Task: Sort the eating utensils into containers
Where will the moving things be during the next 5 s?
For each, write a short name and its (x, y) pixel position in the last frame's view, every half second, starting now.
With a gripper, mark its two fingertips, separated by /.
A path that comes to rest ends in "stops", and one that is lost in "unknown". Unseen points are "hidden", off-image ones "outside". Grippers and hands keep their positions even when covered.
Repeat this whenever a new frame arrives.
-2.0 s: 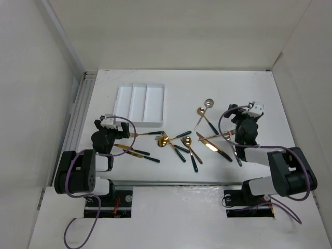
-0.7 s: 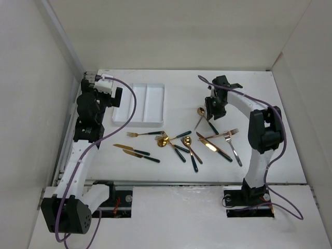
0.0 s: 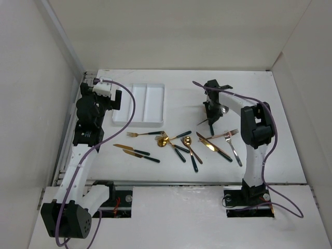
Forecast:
gold spoon with green handle: (209, 120) (206, 105) (181, 94) (146, 78) (146, 78) (146, 80) (148, 93) (155, 97) (137, 97) (121, 100) (124, 107)
silver spoon: (213, 116) (223, 108) (223, 109) hidden hidden hidden (223, 109) stops
robot's left gripper: (94, 87)/(117, 92) (94, 87)/(117, 92) (105, 86)/(126, 93) (141, 92)/(153, 100) (145, 95)/(150, 97) (142, 96)/(145, 97) (146, 106)/(148, 106) (153, 108)/(155, 108) (130, 105)/(133, 105) (119, 111)/(122, 111) (117, 113)/(124, 113)
robot's right gripper: (211, 123)/(211, 123) (207, 109)/(207, 109) (181, 98)/(181, 98) (145, 85)/(145, 85) (144, 86)/(145, 86) (142, 87)/(143, 87) (173, 84)/(184, 91) (184, 85)/(196, 91) (186, 83)/(199, 90) (187, 85)/(200, 91) (198, 87)/(212, 95)

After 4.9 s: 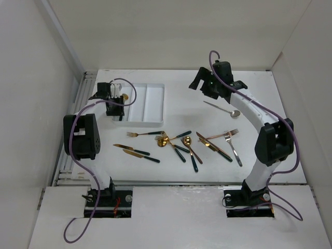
silver spoon: (223, 109) (222, 108) (221, 106) (223, 104) (214, 105) (205, 93) (184, 86) (172, 83) (144, 87) (125, 95) (125, 102)
robot's left gripper: (117, 114)/(123, 114) (114, 100)/(121, 100) (113, 90)/(121, 90) (111, 85)/(118, 85) (111, 86)/(118, 86) (140, 90)/(147, 93) (164, 87)/(173, 94) (167, 87)/(174, 92) (166, 90)/(167, 90) (125, 101)/(127, 101) (121, 106)/(128, 106)
robot's right gripper: (191, 86)/(205, 93) (219, 97)/(228, 109) (224, 103)/(229, 113) (226, 103)/(226, 103) (213, 109)/(213, 109) (208, 89)/(208, 89) (177, 76)/(177, 76) (172, 77)/(172, 77) (167, 78)/(170, 79) (170, 83)/(175, 85) (171, 86)/(181, 88)

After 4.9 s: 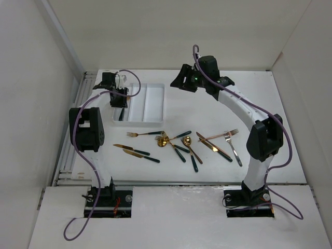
silver fork: (233, 149) (233, 149) (233, 149) (233, 149) (232, 148) (217, 120) (195, 83) (180, 85) (164, 87) (145, 91) (142, 100)
gold knife with green handle: (216, 150) (216, 150) (216, 150) (216, 150) (212, 151) (209, 152) stops
robot's left gripper: (122, 107)/(127, 107) (118, 98)/(126, 99) (119, 88)/(127, 89) (116, 85)/(125, 85) (115, 85)/(124, 85) (119, 85)/(129, 86) (152, 86)/(162, 94) (164, 91)/(172, 98) (166, 95)/(167, 95) (137, 97)/(138, 97) (139, 106)/(141, 106)
robot's right gripper: (171, 85)/(179, 87) (211, 107)/(221, 113) (225, 133)/(239, 137) (228, 147)/(239, 149) (233, 148)/(233, 148) (230, 121)/(230, 121) (187, 82)/(187, 82) (169, 88)/(169, 88) (166, 86)/(166, 87) (177, 91)/(181, 93) (181, 89)/(187, 92)

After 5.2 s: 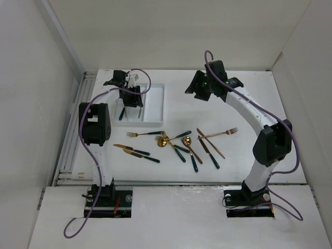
copper fork: (218, 134) (217, 133) (216, 133) (216, 129) (194, 97) (178, 88) (172, 90) (154, 90) (139, 95) (137, 103) (137, 104)
robot's left gripper: (137, 106)/(143, 106) (133, 97)/(141, 97) (130, 90)/(138, 90) (130, 90)/(139, 90) (148, 86)/(158, 90) (165, 92)/(173, 97) (168, 93)/(174, 96) (166, 96)/(167, 97) (137, 98)/(138, 98) (134, 103)/(141, 103) (133, 98)/(141, 97)
robot's right gripper: (187, 92)/(195, 96) (215, 122)/(222, 127) (215, 130)/(221, 135) (217, 129)/(217, 129) (202, 87)/(202, 87) (176, 86)/(176, 86) (172, 88)/(172, 88) (166, 90)/(168, 91) (179, 90)/(182, 92) (193, 100)/(202, 103) (212, 138)/(220, 139)

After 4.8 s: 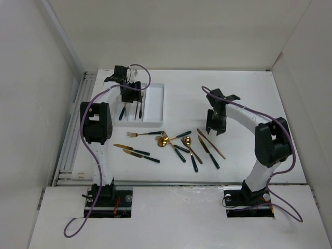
copper knife: (211, 143) (211, 143) (211, 142) (212, 138) (195, 95) (161, 96) (156, 103) (158, 106) stops
gold knife with green handle: (209, 152) (209, 152) (209, 152) (202, 156) stops
robot's left gripper: (133, 102)/(142, 101) (132, 91)/(141, 90) (132, 91)/(141, 91) (131, 91)/(142, 91) (135, 88)/(146, 89) (125, 89)/(138, 90) (125, 89)/(137, 90) (124, 89)/(137, 90) (123, 89)/(136, 90) (125, 89)/(137, 90) (126, 89)/(139, 91)
robot's right gripper: (209, 133)/(217, 134) (211, 142)/(219, 143) (211, 144)/(212, 144) (213, 140)/(213, 140) (195, 95)/(195, 95) (155, 94)/(155, 94) (156, 102)/(157, 102) (164, 97)/(173, 98) (202, 153)/(207, 153) (200, 162)/(204, 162) (202, 163)/(202, 163)

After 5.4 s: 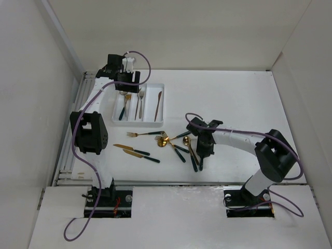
gold knife with green handle: (202, 152) (189, 133) (174, 118) (161, 106) stops
gold spoon with green handle: (191, 154) (191, 154) (191, 154) (191, 154) (191, 154) (191, 153) (190, 153) (190, 153) (189, 143) (183, 114) (173, 81)
robot's left gripper: (126, 89)/(139, 91) (148, 81)/(158, 88) (130, 85)/(144, 88) (126, 87)/(141, 91) (125, 87)/(140, 91) (124, 86)/(140, 90) (123, 86)/(139, 90) (123, 87)/(139, 91) (123, 87)/(139, 91) (138, 89)/(152, 95) (158, 93)/(168, 100)
robot's right gripper: (203, 156)/(203, 156) (176, 84)/(177, 84) (158, 101)/(159, 102) (153, 105)/(161, 106) (180, 120)/(181, 120) (197, 162)/(198, 162) (193, 160)/(195, 160) (190, 159)/(194, 158) (191, 155)/(193, 154) (182, 106)/(184, 106) (170, 88)/(172, 89)

